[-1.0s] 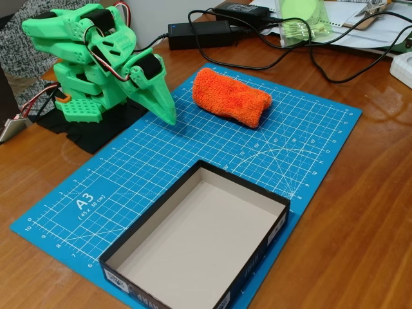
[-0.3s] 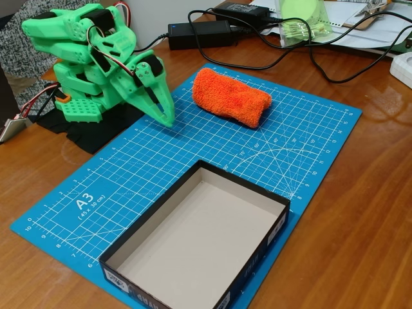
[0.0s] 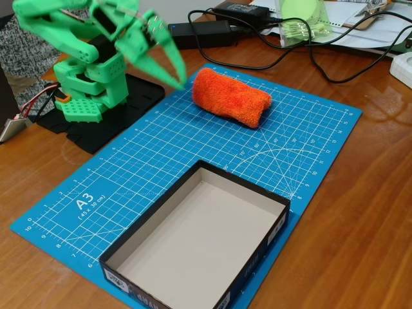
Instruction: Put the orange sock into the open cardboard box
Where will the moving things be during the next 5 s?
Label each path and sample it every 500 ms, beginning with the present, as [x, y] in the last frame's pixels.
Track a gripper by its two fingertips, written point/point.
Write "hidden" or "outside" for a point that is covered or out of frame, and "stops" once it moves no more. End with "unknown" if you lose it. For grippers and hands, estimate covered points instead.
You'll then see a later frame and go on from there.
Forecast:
orange sock: [231, 97] [231, 97] [229, 103] [210, 122] [164, 156] [159, 179] [185, 204] [181, 247] [194, 263] stops
gripper: [182, 89]/[183, 89] [206, 99]/[217, 89] [228, 110]/[245, 94] [231, 116]/[232, 115] [175, 142]/[177, 141] [166, 187]/[167, 188] [167, 219]/[168, 219] [177, 226]/[187, 228] [186, 89]/[196, 82] [168, 116]/[168, 116] [167, 121]/[167, 121]

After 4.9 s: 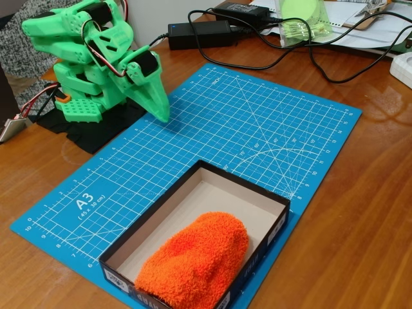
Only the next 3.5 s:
gripper: [166, 120]/[166, 120] [171, 121]/[171, 121] [170, 122]/[170, 121] [170, 122]/[170, 121] [170, 122]/[170, 121] [169, 123]/[169, 123] [168, 123]/[168, 123] [172, 126]/[172, 126]

